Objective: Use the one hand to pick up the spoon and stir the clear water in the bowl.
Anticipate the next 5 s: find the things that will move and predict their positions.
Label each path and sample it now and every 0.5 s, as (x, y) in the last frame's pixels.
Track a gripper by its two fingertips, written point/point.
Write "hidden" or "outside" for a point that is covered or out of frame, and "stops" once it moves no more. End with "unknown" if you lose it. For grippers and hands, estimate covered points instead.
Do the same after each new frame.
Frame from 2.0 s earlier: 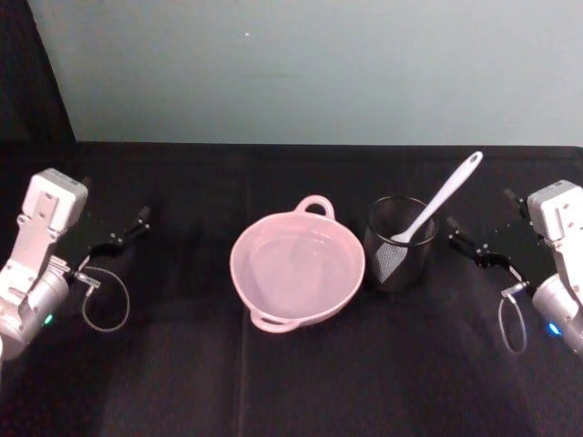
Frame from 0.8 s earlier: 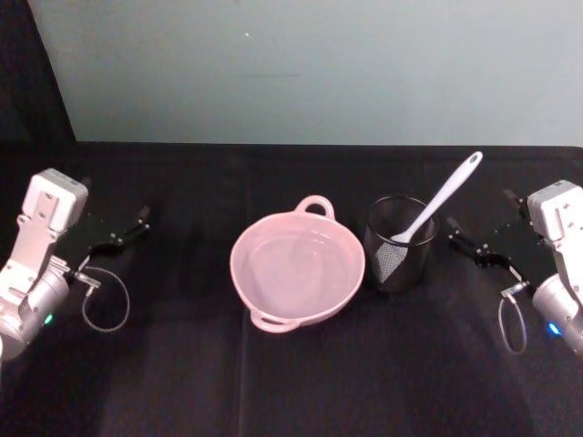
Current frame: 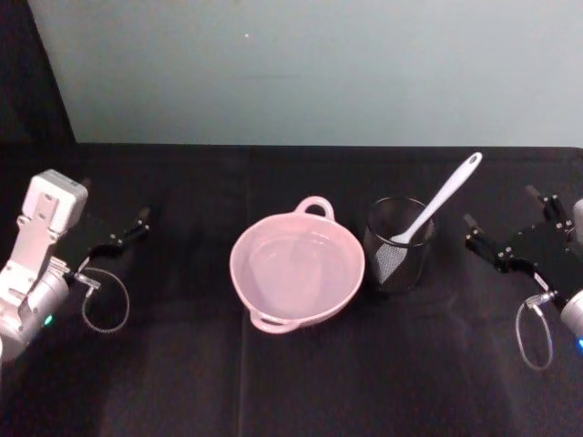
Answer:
white spatula spoon: (425, 217) (425, 217) (425, 217) (425, 217) (425, 217) (426, 217) (427, 213) (431, 189) (423, 133) (371, 120) (316, 185)
robot's right gripper: (467, 221)/(525, 192) (458, 197)/(508, 189) (441, 179)/(481, 184) (427, 164)/(464, 172) (428, 164)/(462, 171) (436, 165)/(455, 169) (445, 168)/(450, 169) (445, 142)/(451, 141) (440, 74)/(447, 72) (365, 43)/(371, 39) (306, 144)/(311, 138)

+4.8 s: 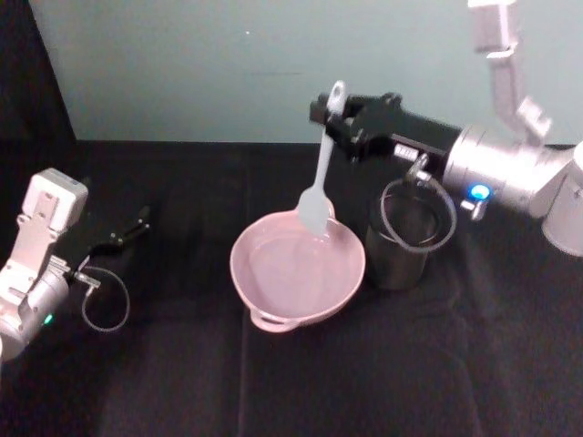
white spatula spoon: (322, 164) (309, 218) (291, 210) (288, 198) (302, 218) (299, 234) (280, 223) (287, 202) (313, 211) (278, 233) (282, 201)
robot's right gripper: (313, 114)/(318, 109) (294, 174)/(299, 169) (257, 187)/(262, 181) (265, 156)/(271, 150) (294, 164)/(299, 158) (280, 201)/(285, 194) (258, 181)/(263, 176) (273, 145)/(279, 140) (302, 159)/(308, 154) (257, 199)/(263, 194) (258, 153)/(264, 148)

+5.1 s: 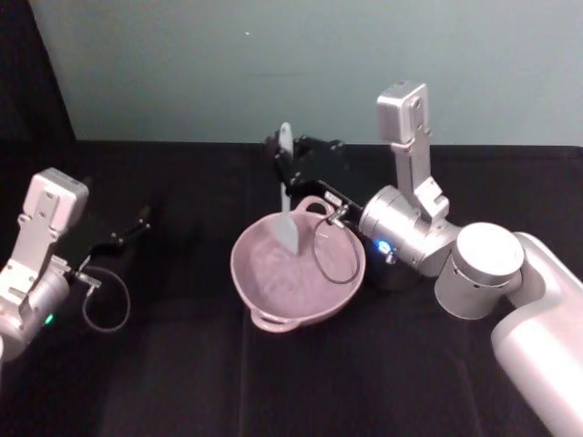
white spatula spoon: (285, 192) (310, 212) (302, 233) (271, 219) (296, 190) (320, 201) (308, 214) (294, 201) (309, 197) (306, 221) (279, 225)
robot's right gripper: (267, 146)/(273, 141) (305, 153)/(311, 149) (282, 190)/(287, 185) (248, 180)/(253, 175) (280, 136)/(287, 132) (311, 148)/(318, 143) (279, 186)/(284, 180) (258, 166)/(264, 161) (295, 142)/(302, 137) (300, 171)/(306, 166) (256, 184)/(262, 179)

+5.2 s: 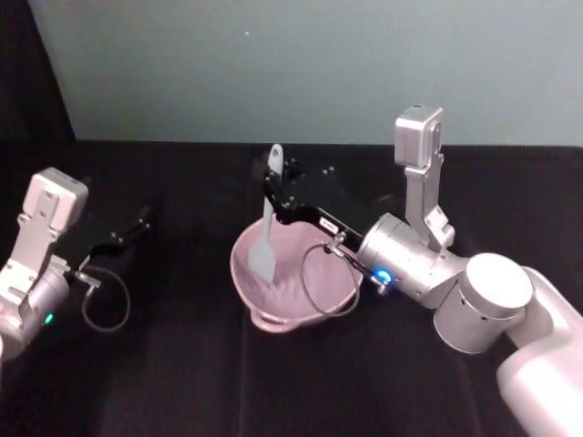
white spatula spoon: (268, 217) (307, 183) (296, 194) (286, 204) (284, 212) (318, 206) (297, 233) (296, 223) (302, 202) (308, 216) (296, 225)
robot's right gripper: (255, 168)/(261, 163) (298, 133)/(305, 129) (317, 156)/(324, 152) (270, 190)/(277, 185) (268, 161)/(275, 156) (306, 151)/(313, 147) (288, 188)/(294, 183) (252, 182)/(258, 177) (281, 152)/(288, 147) (305, 169)/(312, 164) (279, 191)/(286, 186)

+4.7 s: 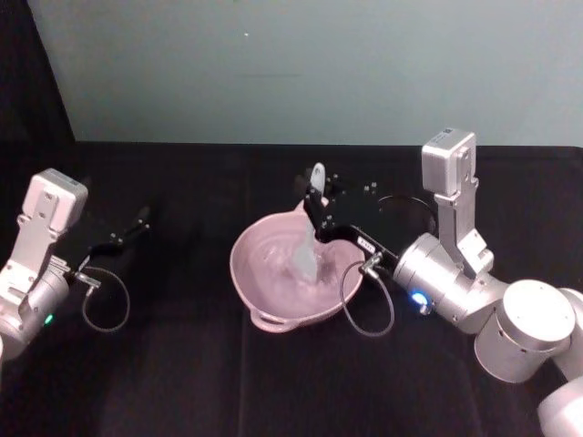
white spatula spoon: (310, 226) (286, 225) (293, 216) (319, 202) (355, 182) (407, 155) (428, 157) (427, 179) (426, 201) (426, 211) (427, 212)
robot's right gripper: (299, 182)/(305, 177) (269, 186)/(276, 182) (279, 157)/(286, 153) (316, 154)/(323, 150) (343, 126)/(351, 122) (411, 88)/(418, 86) (470, 90)/(477, 91) (455, 126)/(461, 128) (448, 154)/(454, 156) (450, 158)/(456, 161) (451, 158)/(456, 161)

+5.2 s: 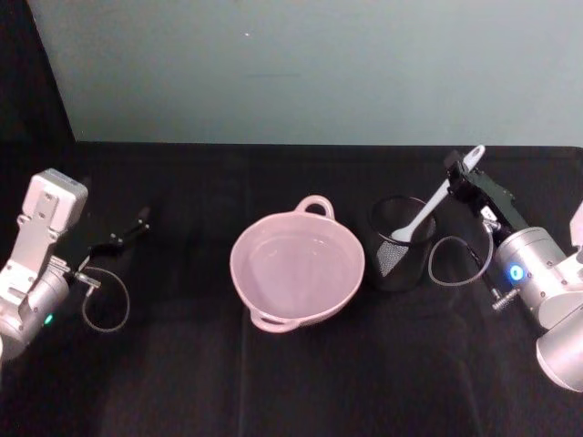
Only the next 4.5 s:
robot's right gripper: (451, 158)/(457, 160) (448, 156)/(454, 158) (446, 155)/(452, 157) (443, 160)/(448, 161) (435, 155)/(453, 161) (426, 153)/(462, 165) (431, 163)/(473, 173) (468, 191)/(519, 194) (490, 216)/(551, 211) (485, 230)/(547, 222)

